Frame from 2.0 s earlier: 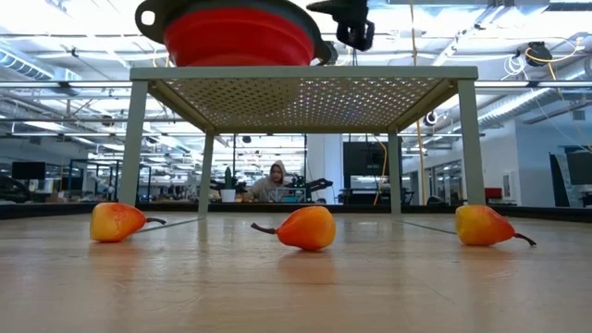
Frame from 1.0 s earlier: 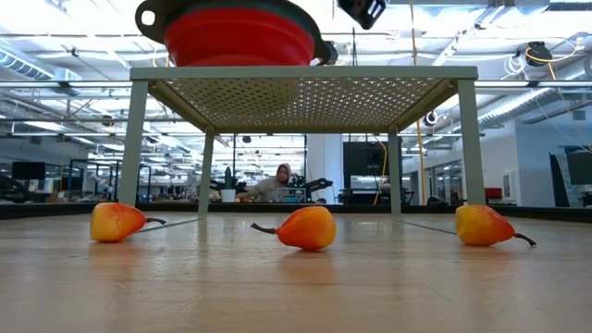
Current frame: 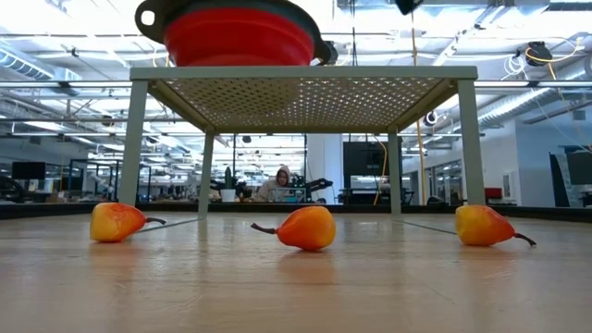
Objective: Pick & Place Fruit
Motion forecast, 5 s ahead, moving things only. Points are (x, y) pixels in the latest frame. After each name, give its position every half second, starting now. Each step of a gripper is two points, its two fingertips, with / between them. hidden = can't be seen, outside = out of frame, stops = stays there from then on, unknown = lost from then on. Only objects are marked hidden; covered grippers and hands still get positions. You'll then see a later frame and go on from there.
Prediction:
robot's left gripper: (234, 42)/(238, 33) (236, 51)/(240, 42) (236, 54)/(240, 45) (232, 55)/(236, 46) (241, 65)/(245, 56) (240, 71)/(249, 58) (224, 37)/(237, 10) outside outside (67, 8)/outside (50, 17)/outside
robot's right gripper: outside outside (490, 19)/(490, 20) (498, 20)/(497, 20) (497, 15)/(497, 16) stops

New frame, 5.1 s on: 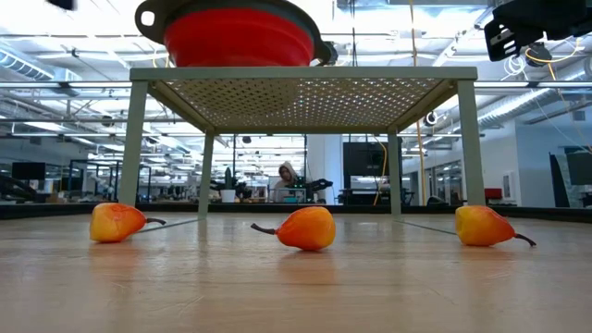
orange-red pear: (119, 222) (119, 222) (119, 222) (119, 222) (119, 222) (119, 222) (126, 222) (134, 222) (141, 223) stops
robot's left gripper: (73, 23)/outside (76, 142)/(91, 134) (79, 160)/(100, 168) (68, 173)/(96, 181) (105, 195)/(132, 207) (93, 233)/(120, 249) (101, 233)/(122, 247) (114, 244)/(117, 246) (101, 245)/(112, 247) (102, 214)/(117, 213) (147, 167)/(153, 166)

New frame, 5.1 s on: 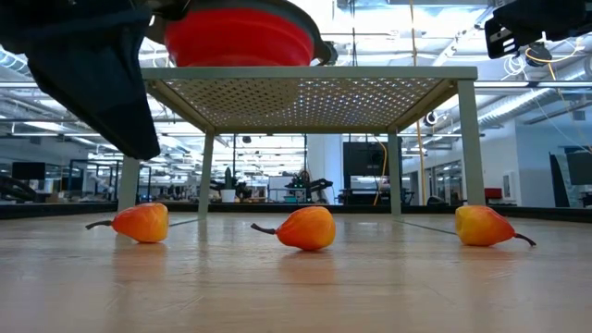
orange-red pear: (141, 223) (141, 223) (137, 224) (119, 227) (114, 216) (145, 146) hidden hidden hidden hidden hidden
robot's left gripper: (147, 167)/(153, 166) (155, 176)/(162, 181) (167, 194)/(169, 202) (156, 234)/(153, 250) (134, 249)/(136, 255) (169, 202)/(177, 199) outside outside outside outside outside

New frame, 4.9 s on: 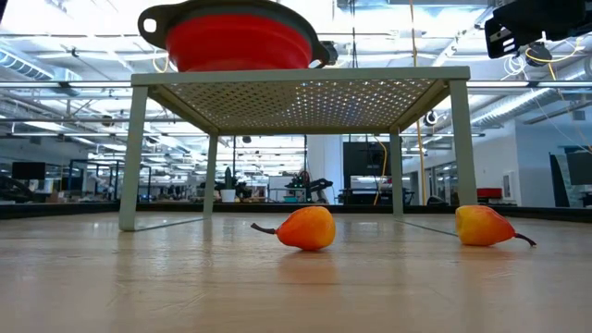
robot's left gripper: outside (258, 29)/(263, 24) (245, 45)/(252, 37) (241, 45)/(250, 36) (239, 48)/(254, 34) outside outside outside outside outside outside
robot's right gripper: (498, 16)/(497, 16) (498, 16)/(497, 16) (498, 16)/(497, 16) (498, 16)/(497, 16) (498, 16)/(497, 16) (498, 16)/(497, 16) (498, 16)/(498, 16) (498, 16)/(498, 16) (498, 14)/(497, 15) outside outside

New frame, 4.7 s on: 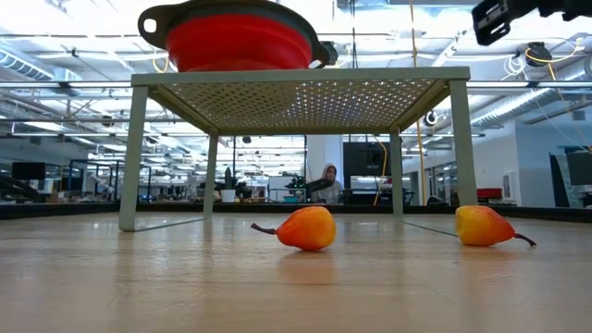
robot's left gripper: outside (68, 19)/(68, 19) (94, 54)/(94, 54) (87, 65)/(87, 65) (75, 94)/(75, 94) (76, 98)/(76, 98) (76, 95)/(76, 95) (76, 95)/(76, 95) (76, 95)/(76, 95) (76, 99)/(76, 99) (76, 105)/(75, 105)
robot's right gripper: outside outside outside outside outside outside (462, 38)/(461, 39) (463, 72)/(463, 73) (450, 84)/(450, 84) (445, 90)/(444, 91) (474, 80)/(474, 80)

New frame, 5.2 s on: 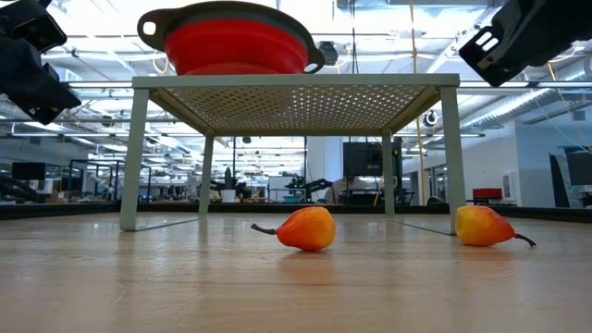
robot's left gripper: (77, 103)/(77, 102) (82, 73)/(82, 72) (83, 66)/(83, 66) (85, 83)/(85, 83) (85, 83)/(84, 83) (85, 85)/(84, 84) (86, 85)/(85, 84) (86, 85)/(85, 84) (86, 87)/(86, 86) stops
robot's right gripper: (503, 63)/(503, 64) (534, 48)/(533, 49) (539, 87)/(538, 88) (539, 117)/(537, 117) (550, 142)/(548, 142) (531, 144)/(529, 143) (524, 136)/(523, 135) (533, 136)/(513, 132) (533, 112)/(481, 103) (533, 111)/(482, 105) (563, 122)/(474, 117)

